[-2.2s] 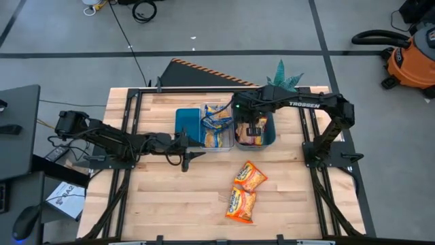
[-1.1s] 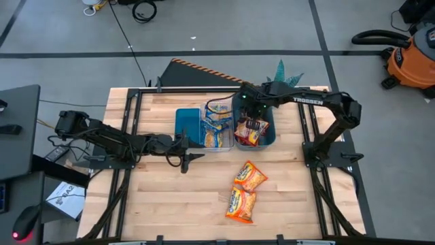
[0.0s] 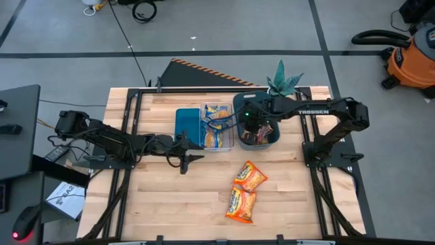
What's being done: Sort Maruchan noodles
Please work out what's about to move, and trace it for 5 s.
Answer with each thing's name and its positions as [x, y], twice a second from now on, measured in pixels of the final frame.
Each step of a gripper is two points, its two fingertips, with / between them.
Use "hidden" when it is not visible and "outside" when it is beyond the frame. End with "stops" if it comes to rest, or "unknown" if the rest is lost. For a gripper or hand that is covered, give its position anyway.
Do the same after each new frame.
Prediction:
robot's left gripper: [204, 149]/[204, 156] [204, 149]/[205, 156] [209, 155]/[208, 163] [232, 165]/[231, 173] [226, 175]/[226, 183] [231, 179]/[229, 186] [234, 184]/[232, 190] [234, 184]/[231, 189] [236, 186]/[233, 191] [236, 188]/[235, 190] [238, 184]/[235, 191]
robot's right gripper: [245, 129]/[245, 126] [256, 132]/[256, 129] [252, 157]/[252, 154] [262, 173]/[262, 171] [262, 171]/[262, 169] [265, 164]/[265, 162] [263, 165]/[263, 163] [262, 166]/[262, 164] [260, 168]/[261, 166] [259, 169]/[259, 167] [256, 171]/[257, 169]

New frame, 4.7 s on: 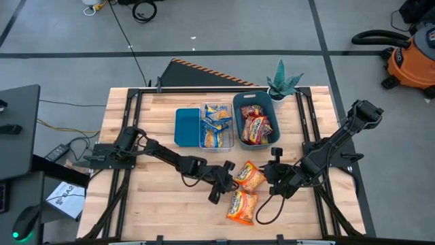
orange noodle packet: [242, 207] [242, 207] [243, 208] [244, 209] [234, 198] [218, 165] [205, 137] [194, 114] [189, 111] [182, 121] [190, 129]
robot's left gripper: [237, 186]/[236, 189] [237, 183]/[233, 190] [236, 189]/[234, 193] [234, 194]/[234, 195] [230, 187]/[230, 187] [216, 162]/[216, 162] [201, 126]/[201, 126] [188, 105]/[188, 105] [182, 101]/[182, 101] [180, 110]/[180, 110] [186, 123]/[186, 124]
robot's right gripper: [260, 170]/[260, 167] [255, 170]/[256, 169] [252, 169]/[252, 169] [251, 170]/[251, 169] [253, 174]/[253, 173] [255, 172]/[255, 172] [257, 171]/[256, 171] [255, 171]/[255, 171] stops

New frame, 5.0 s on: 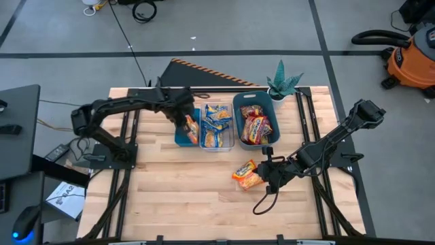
orange noodle packet: [249, 175] [249, 175] [249, 175] [249, 175] [249, 175] [249, 175] [249, 175] [247, 173] [236, 166] [226, 159] [199, 120]
robot's left gripper: [186, 123]/[186, 124] [178, 112]/[179, 119] [177, 122]/[178, 127] [175, 107]/[176, 112] [205, 134]/[205, 140] [222, 165]/[221, 171] [235, 172]/[236, 183] [234, 171]/[235, 180] [236, 174]/[236, 174] [222, 154]/[222, 155] [198, 116]/[198, 116]
robot's right gripper: [253, 171]/[253, 171] [253, 171]/[253, 171] [251, 172]/[251, 171] [250, 171]/[250, 171] [251, 171]/[251, 171] [257, 166]/[257, 165] [257, 161]/[257, 161] [257, 165]/[257, 164] stops

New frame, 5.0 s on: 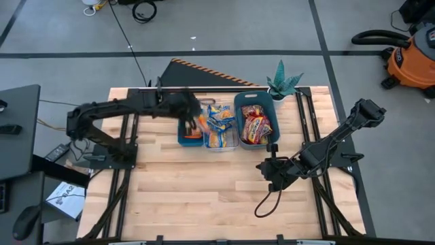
orange noodle packet: [199, 120] [189, 107] [193, 117] [195, 120] [193, 128] [192, 129] stops
robot's left gripper: [198, 116]/[198, 116] [183, 98]/[183, 99] [189, 109]/[189, 109] [190, 117]/[190, 118] [190, 132]/[190, 134] [183, 130]/[184, 136] [193, 125]/[194, 131] [202, 133]/[203, 139] [193, 137]/[194, 143] [182, 135]/[183, 140] [175, 135]/[175, 139]
robot's right gripper: [257, 167]/[257, 166] [256, 168]/[256, 167] [255, 167]/[255, 167] [253, 167]/[253, 167] [254, 169]/[254, 169] [255, 171]/[255, 171] [254, 169]/[254, 169] [258, 167]/[258, 167] [265, 161]/[265, 160] [271, 148]/[271, 148] [277, 137]/[277, 136]

